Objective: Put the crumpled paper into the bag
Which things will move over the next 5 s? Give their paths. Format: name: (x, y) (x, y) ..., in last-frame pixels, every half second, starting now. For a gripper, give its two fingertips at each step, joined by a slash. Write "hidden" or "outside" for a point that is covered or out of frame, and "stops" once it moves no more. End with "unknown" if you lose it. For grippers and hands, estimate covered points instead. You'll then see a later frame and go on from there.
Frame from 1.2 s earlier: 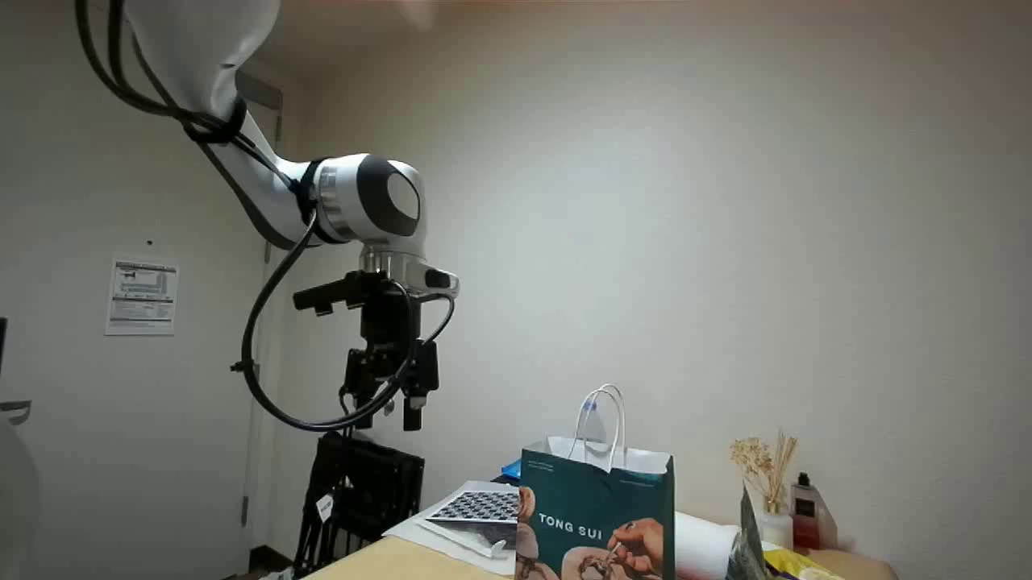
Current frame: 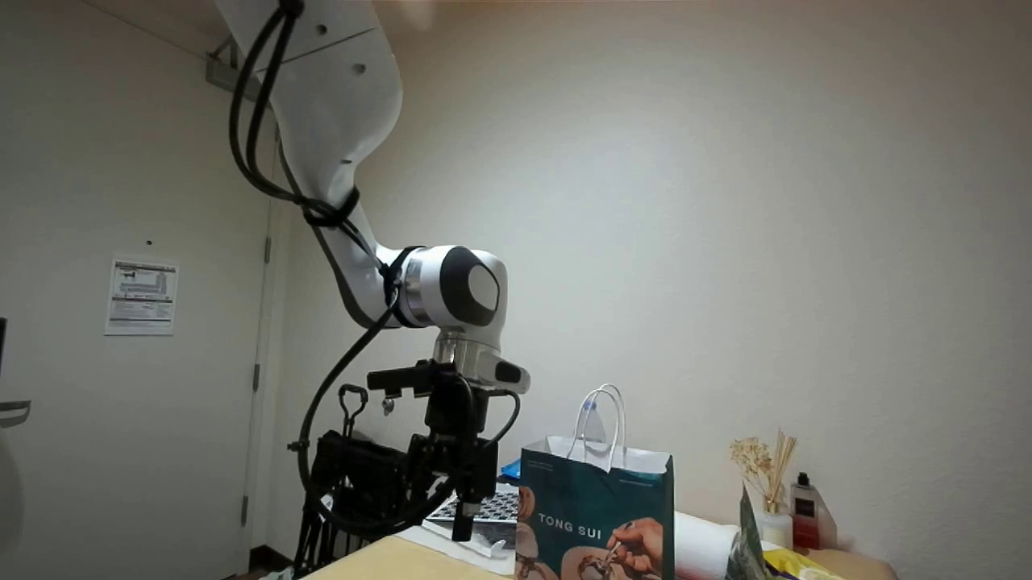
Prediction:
gripper: (460, 540)/(417, 526) (458, 544)/(417, 530) outside outside outside outside outside outside outside/(438, 578) outside/(459, 556) outside

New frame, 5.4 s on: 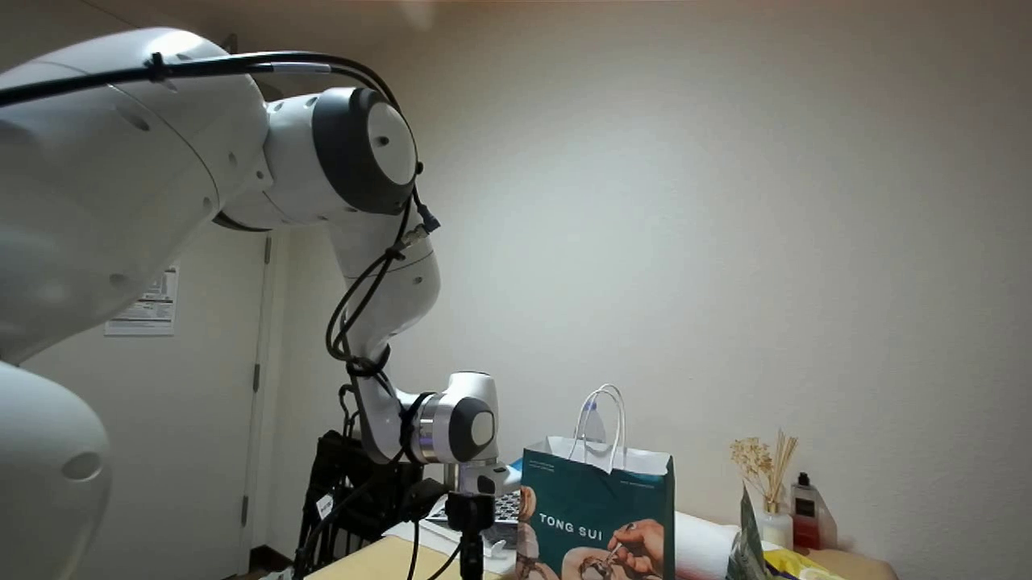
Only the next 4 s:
crumpled red and silver wrapper: hidden (470, 572) (458, 507) (461, 447) (474, 429) (536, 391) (563, 421) (580, 441) hidden
gripper: outside (468, 577)/(468, 577) (464, 499)/(464, 499) (469, 429)/(469, 429) (475, 423)/(475, 423) (543, 373)/(543, 373) (582, 398)/(582, 398) (568, 453)/(569, 451) (564, 443)/(568, 431)

